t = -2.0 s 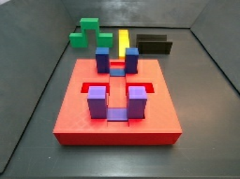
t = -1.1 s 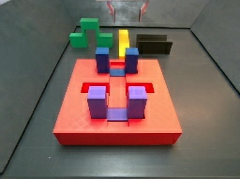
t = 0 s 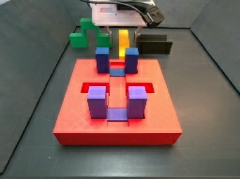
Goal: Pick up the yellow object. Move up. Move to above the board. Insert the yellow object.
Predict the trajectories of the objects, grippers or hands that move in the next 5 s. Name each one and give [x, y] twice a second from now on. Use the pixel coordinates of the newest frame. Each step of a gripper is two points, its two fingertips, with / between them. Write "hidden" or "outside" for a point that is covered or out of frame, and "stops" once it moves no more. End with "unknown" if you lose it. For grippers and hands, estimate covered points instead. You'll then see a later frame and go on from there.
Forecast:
yellow bar: [124, 44] [124, 44] [124, 44] [122, 44] [121, 44] [120, 43] [120, 36] [120, 12] hidden hidden hidden
gripper: [134, 43]/[112, 43] [132, 46]/[110, 46] [131, 49]/[110, 48] [126, 49]/[116, 49] [126, 48]/[116, 48] [126, 47]/[116, 47] [125, 40]/[115, 40] [126, 11]/[115, 11] outside outside outside

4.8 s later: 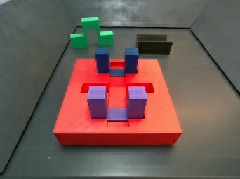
yellow bar: hidden hidden hidden hidden [119, 41] [118, 50] [117, 60] [117, 64] [118, 66] [120, 68] [120, 70]
gripper: outside outside outside [132, 15]/[111, 14] [130, 43]/[111, 43] [127, 56]/[109, 55] [125, 62]/[108, 61] [124, 64]/[106, 64] [126, 66]/[109, 65] [129, 67]/[112, 66] [127, 69]/[110, 68]

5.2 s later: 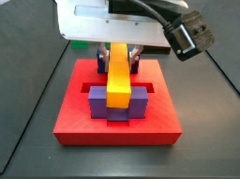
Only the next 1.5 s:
yellow bar: [119, 71] [117, 77] [117, 83] [117, 86]
gripper: [126, 70]/[109, 69] [124, 76]/[108, 75] [124, 82]/[108, 81] [124, 86]/[108, 85]

